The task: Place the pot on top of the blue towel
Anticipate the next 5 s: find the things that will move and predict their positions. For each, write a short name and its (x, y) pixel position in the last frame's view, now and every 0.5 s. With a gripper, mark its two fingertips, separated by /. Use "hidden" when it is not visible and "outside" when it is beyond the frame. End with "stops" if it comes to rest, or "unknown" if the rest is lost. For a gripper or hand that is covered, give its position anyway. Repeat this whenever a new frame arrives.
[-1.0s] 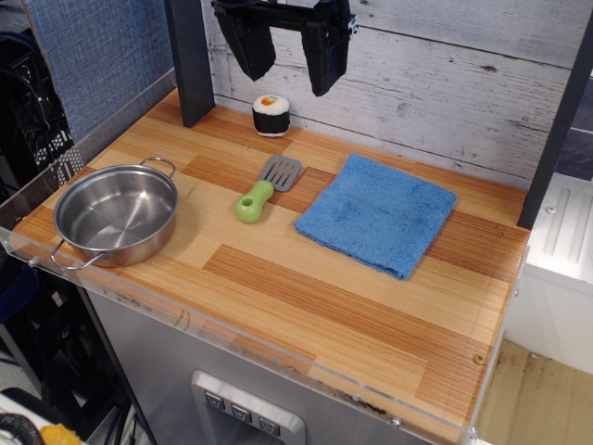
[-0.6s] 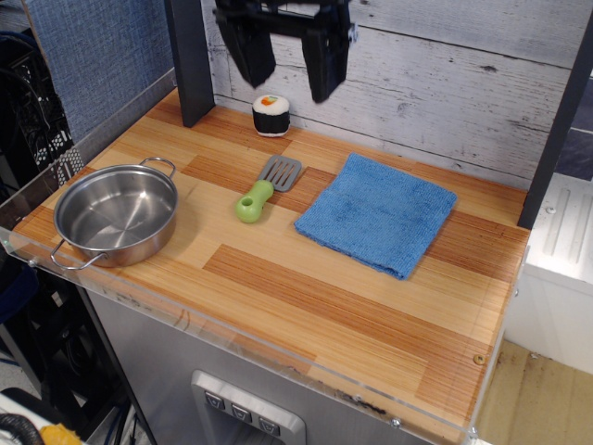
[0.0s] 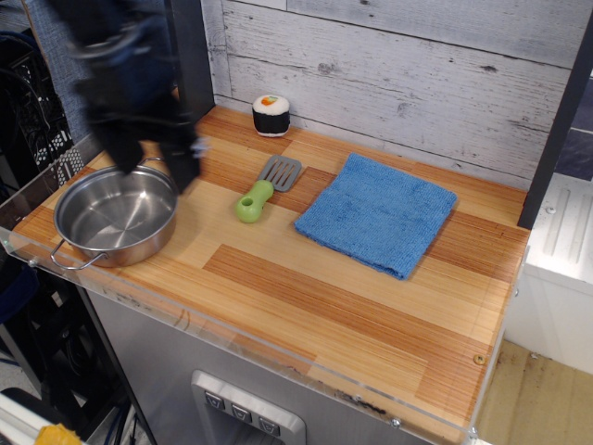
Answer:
steel pot with two handles: (117, 215) (117, 215) (119, 216) (122, 215) (72, 202) (164, 134) (339, 142) (344, 196) (307, 196) (320, 196) (376, 185)
black robot gripper: (129, 172)/(183, 190) (129, 207)/(178, 224) (151, 240)/(202, 262) (157, 244)/(178, 254) (111, 210)/(130, 219) (206, 148)/(224, 155) (376, 163)/(394, 172) (375, 220)/(391, 229) (335, 227)/(349, 236) (349, 225)/(364, 235) (410, 216)/(427, 225)

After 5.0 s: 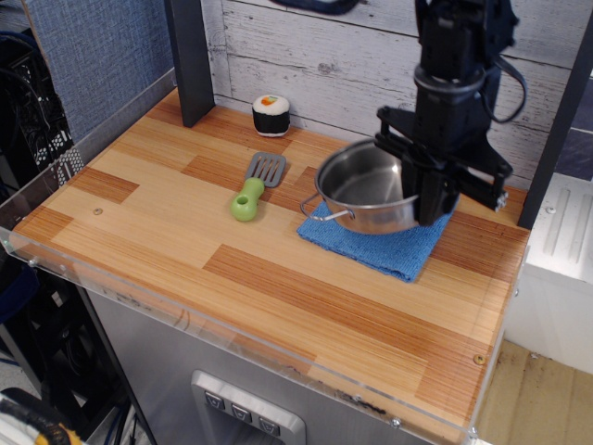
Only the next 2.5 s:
steel pot with two handles: (376, 185) (372, 206) stops
black robot gripper: (410, 216)/(427, 225) (399, 242)/(415, 253) (394, 247)/(415, 261) (340, 152)/(402, 165) (247, 57)/(329, 63) (257, 64)/(335, 79)

